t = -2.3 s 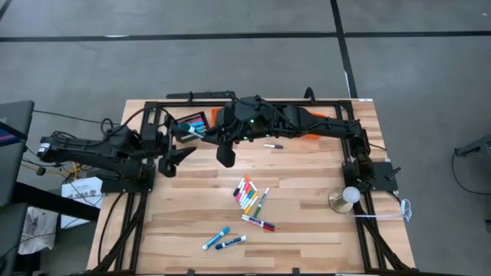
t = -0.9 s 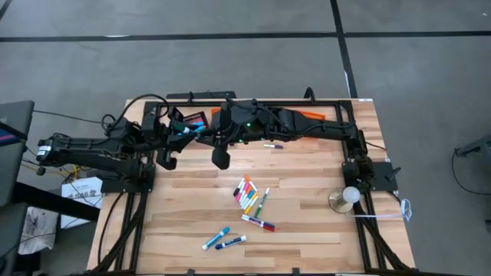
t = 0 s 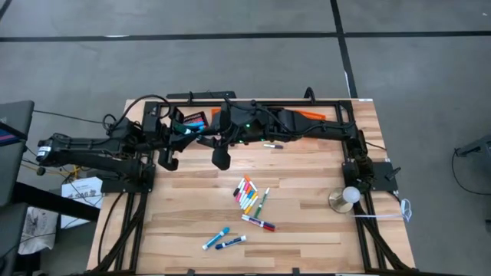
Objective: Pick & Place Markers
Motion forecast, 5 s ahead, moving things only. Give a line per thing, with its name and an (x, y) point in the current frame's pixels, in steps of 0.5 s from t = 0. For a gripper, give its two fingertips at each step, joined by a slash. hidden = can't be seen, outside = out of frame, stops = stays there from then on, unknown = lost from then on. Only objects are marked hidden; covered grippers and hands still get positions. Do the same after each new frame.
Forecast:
white marker with green cap: (186, 130) hidden hidden hidden hidden hidden hidden hidden (229, 117) stops
robot's left gripper: (199, 130)/(198, 134) (206, 122)/(206, 125) (218, 108)/(219, 111) (222, 104)/(223, 107) (226, 104)/(227, 107) (223, 101)/(224, 103) (227, 105)/(228, 107) (233, 113)/(234, 116) (234, 112)/(234, 115) (233, 118)/(233, 121) (234, 118)/(234, 120)
robot's right gripper: (198, 140)/(200, 134) (222, 154)/(224, 141) (229, 142)/(229, 129) (246, 111)/(246, 98) (240, 108)/(239, 96) (261, 113)/(259, 102) (286, 126)/(285, 116) (298, 126)/(298, 116) stops

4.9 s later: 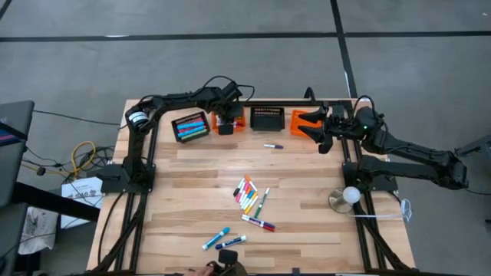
robot's left gripper: (234, 118)/(234, 120) (235, 116)/(235, 120) (236, 112)/(236, 116) (237, 113)/(237, 118) (236, 105)/(236, 112) (228, 122)/(229, 129) (216, 159)/(216, 165) (204, 200)/(203, 207) (208, 226)/(207, 233) (218, 230)/(219, 237) (223, 232)/(226, 239)

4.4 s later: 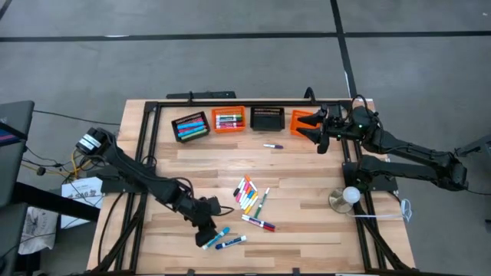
light blue marker: (216, 238) (216, 238) (216, 238) (215, 238) (214, 236) (211, 232) (209, 228) (201, 210) (200, 191) (208, 170) (221, 151)
robot's left gripper: (215, 228)/(216, 235) (223, 233)/(225, 239) (216, 233)/(218, 239) (216, 236)/(219, 242) (214, 231)/(217, 237) (211, 217)/(213, 224) (210, 219)/(212, 226) (211, 220)/(211, 223) (208, 182)/(209, 185) (220, 153)/(220, 156) (215, 156)/(213, 159)

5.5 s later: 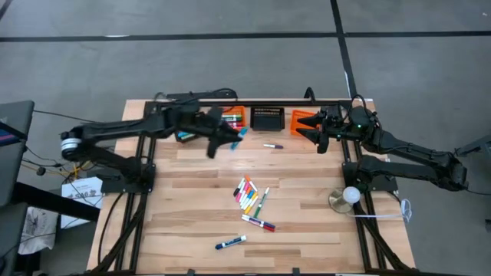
light blue marker: (239, 139) (233, 112) (230, 110) (228, 111) (228, 115) (227, 120) stops
robot's left gripper: (242, 136)/(242, 138) (239, 110)/(240, 113) (235, 97)/(236, 99) (234, 112)/(234, 114) (231, 119)/(231, 122) (230, 120)/(230, 123) (230, 121)/(230, 124) (231, 119)/(231, 122) (232, 118)/(232, 121) (232, 113)/(232, 120) (233, 99)/(234, 106)

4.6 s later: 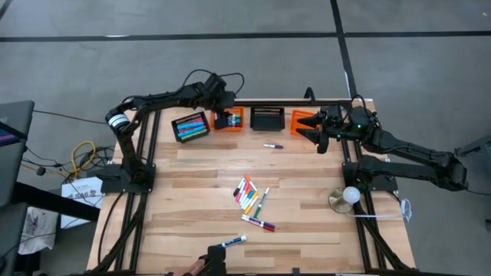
robot's left gripper: (232, 108)/(232, 115) (234, 100)/(235, 108) (243, 131)/(242, 139) (244, 157)/(242, 166) (237, 186)/(234, 195) (227, 217)/(223, 226) (226, 222)/(223, 231) (222, 207)/(219, 215) (197, 197)/(193, 204) (193, 194)/(189, 201) (192, 197)/(188, 204)
robot's right gripper: (295, 129)/(296, 121) (295, 129)/(296, 121) (295, 129)/(296, 121) (295, 129)/(296, 121) (295, 129)/(296, 121) (295, 129)/(296, 121) (296, 129)/(296, 122) (294, 156)/(290, 146) (253, 194)/(250, 180) (230, 232)/(225, 218) (229, 247)/(224, 234)

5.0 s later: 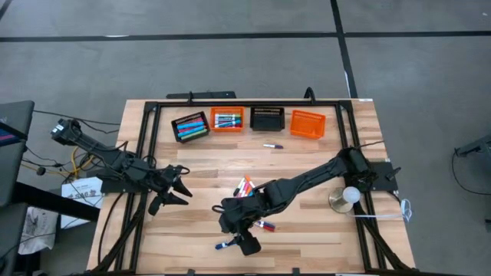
dark blue marker: (230, 242) (230, 242) (230, 242) (230, 242) (228, 239) (225, 234) (222, 229) (221, 221) (220, 213) (219, 205) (223, 151)
robot's left gripper: (192, 197)/(188, 204) (192, 197)/(188, 204) (193, 197)/(189, 204) (193, 197)/(189, 204) (193, 197)/(189, 204) (193, 197)/(189, 204) (188, 205)/(183, 212) (187, 207)/(182, 214) (187, 207)/(182, 214) (187, 207)/(182, 214) (192, 200)/(187, 207)
robot's right gripper: (229, 247)/(224, 234) (233, 251)/(227, 239) (237, 250)/(232, 239) (238, 248)/(233, 239) (236, 242)/(235, 238) (233, 240)/(232, 237) (226, 230)/(225, 228) (231, 221)/(230, 219) (240, 232)/(236, 231) (226, 219)/(224, 217) (231, 153)/(231, 150)

